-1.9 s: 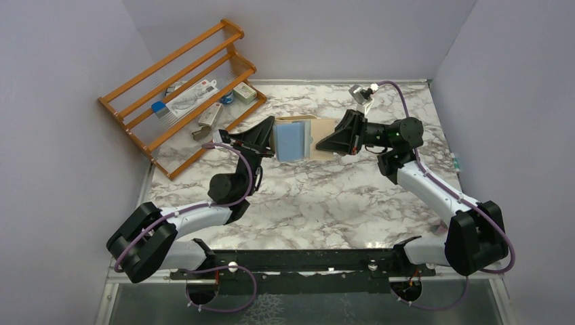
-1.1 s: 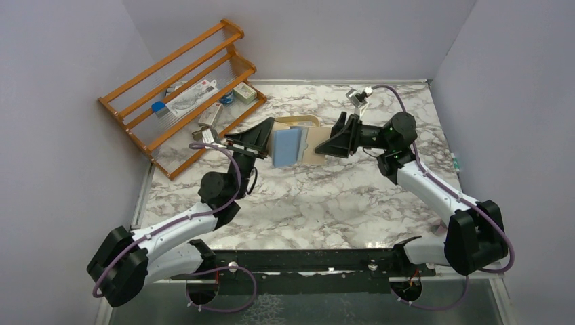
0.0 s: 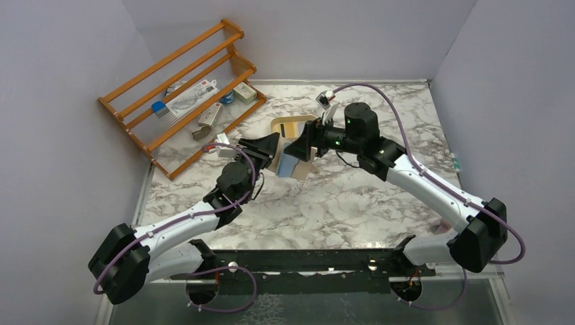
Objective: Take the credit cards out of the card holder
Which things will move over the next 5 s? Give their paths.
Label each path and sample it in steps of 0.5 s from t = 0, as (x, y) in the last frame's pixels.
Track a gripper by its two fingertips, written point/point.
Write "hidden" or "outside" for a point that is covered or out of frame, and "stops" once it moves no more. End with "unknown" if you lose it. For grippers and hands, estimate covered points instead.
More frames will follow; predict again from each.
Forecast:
beige card holder with blue sleeves: (291, 161) (291, 160) (287, 158) (289, 170) (291, 182) (294, 178) (295, 175) (295, 174) (296, 172) (298, 168) (303, 163)
grey credit card with black stripe: hidden hidden (287, 158) (287, 170) (288, 180) (287, 177) (288, 175) (289, 174) (290, 172) (291, 168) (296, 162)
robot's left gripper: (274, 137)/(277, 133) (276, 136)/(279, 132) (274, 137)/(278, 132) (273, 150)/(275, 145) (274, 168)/(275, 162) (276, 164)/(274, 158) (278, 161)/(276, 156) (279, 160)/(276, 155) (281, 157)/(278, 152) (283, 159)/(276, 145) (301, 159)/(294, 146)
robot's right gripper: (286, 149)/(299, 141) (286, 148)/(301, 141) (297, 154)/(317, 146) (301, 155)/(322, 145) (299, 159)/(319, 149) (309, 166)/(325, 162) (310, 169)/(319, 164) (310, 170)/(317, 165) (309, 174)/(310, 173) (312, 170)/(312, 170) (314, 166)/(314, 166)

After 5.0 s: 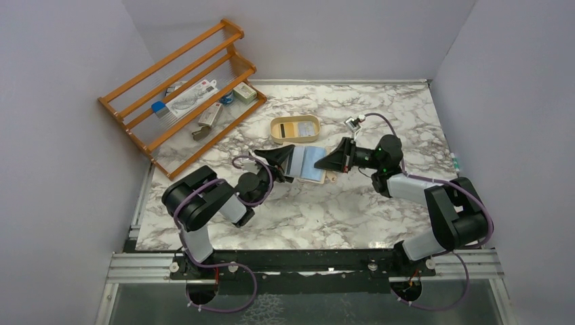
robot's left gripper: (301, 159)/(294, 146) (291, 150)/(284, 140) (286, 149)/(283, 143) (283, 150)/(282, 146) (281, 152)/(279, 148) (278, 153)/(275, 147) (276, 155)/(275, 151) (278, 158)/(278, 153) (280, 158)/(280, 154) (280, 156)/(280, 156) (277, 167)/(277, 167)

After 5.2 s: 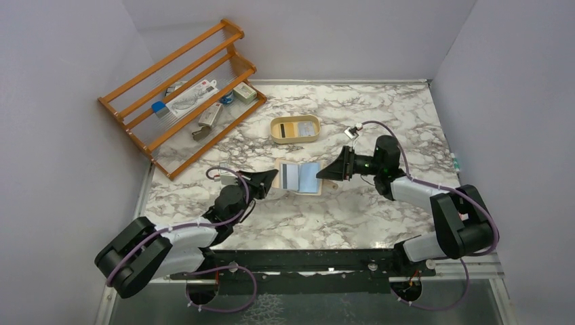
grey credit card with black stripe: (290, 177) (294, 180) (297, 185) (301, 183) (303, 182) (302, 182) (300, 181) stops
robot's left gripper: (277, 169)/(277, 169) (281, 176)/(281, 176) (284, 179)/(284, 179) stops
robot's right gripper: (317, 175)/(318, 174) (316, 172)/(323, 171) (318, 165)/(328, 165) (310, 176)/(316, 181) (306, 181)/(312, 187) (300, 183)/(306, 190) (299, 176)/(303, 183) (296, 178)/(300, 186) (289, 176)/(293, 185) stops

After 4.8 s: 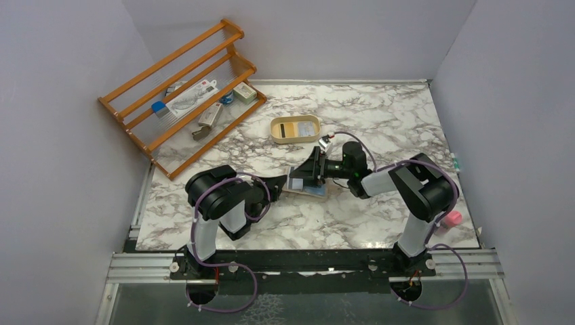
grey credit card with black stripe: (296, 179) (301, 180) (304, 183) (304, 185) (304, 185) (306, 188) stops
robot's right gripper: (290, 176)/(294, 183) (295, 179)/(300, 185) (301, 182)/(306, 188) (304, 188)/(305, 190) (305, 189)/(306, 190) (309, 193)/(309, 193) (313, 194)/(313, 194) (317, 196)/(317, 196) (318, 199)/(319, 200) (313, 191)/(317, 196) (311, 188)/(314, 194)

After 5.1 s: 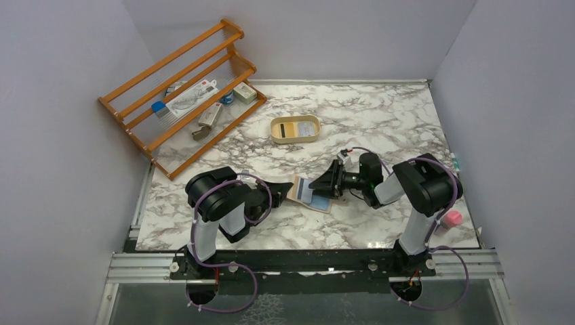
grey credit card with black stripe: (305, 190) (305, 190) (305, 192) (304, 193) (300, 189) (297, 186) (296, 185) (296, 184) (300, 186) (304, 188) (305, 191)
robot's right gripper: (309, 187)/(312, 193) (308, 184)/(311, 190) (309, 187)/(313, 193) (304, 192)/(309, 197) (299, 187)/(303, 193) (296, 185)/(298, 191) (289, 181)/(292, 187) (289, 182)/(291, 187) (294, 185)/(296, 190) (299, 188)/(302, 192) (303, 194)/(305, 196)

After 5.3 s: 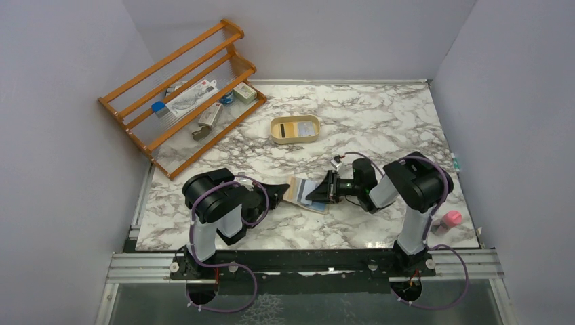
grey credit card with black stripe: (306, 192) (307, 194) (307, 195) (309, 196) (315, 194) (319, 173) (305, 118) (308, 115) (310, 129) stops
robot's right gripper: (306, 199)/(307, 200) (308, 201)/(309, 202) (308, 203)/(310, 204) (311, 205)/(311, 205) (318, 204)/(318, 204) (322, 185)/(322, 185) (308, 126)/(308, 126) (310, 123)/(310, 123) (313, 136)/(313, 136) (315, 134)/(318, 134) (318, 111)/(326, 112)

